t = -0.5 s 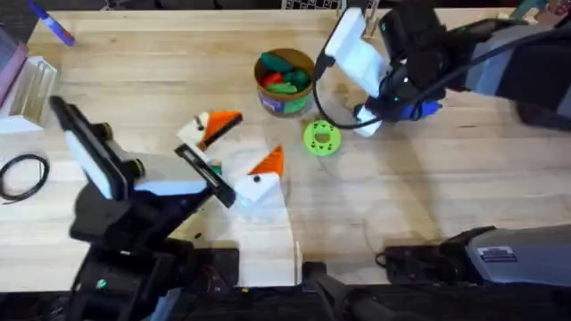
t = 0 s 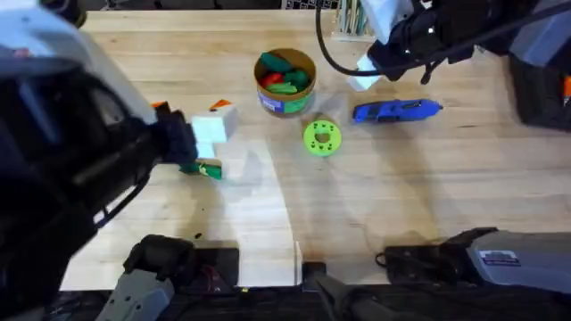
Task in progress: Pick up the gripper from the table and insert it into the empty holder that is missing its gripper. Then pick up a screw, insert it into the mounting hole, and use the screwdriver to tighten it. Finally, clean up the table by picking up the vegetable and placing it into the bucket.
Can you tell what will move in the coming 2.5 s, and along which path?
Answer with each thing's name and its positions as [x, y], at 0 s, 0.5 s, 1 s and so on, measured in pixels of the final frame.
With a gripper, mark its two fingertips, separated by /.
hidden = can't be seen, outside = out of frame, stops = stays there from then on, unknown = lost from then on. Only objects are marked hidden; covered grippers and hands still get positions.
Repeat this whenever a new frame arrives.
green toy vegetable: [201, 169] [201, 169] [202, 168] [222, 105] [247, 68] [264, 72]
left gripper: [164, 103]/[225, 101] [168, 178]/[218, 136] [189, 179]/[211, 156] [216, 106]/[227, 98] [235, 70]/[262, 50] [244, 77]/[294, 41]
right gripper: [360, 74]/[393, 52] [359, 50]/[395, 29] stops

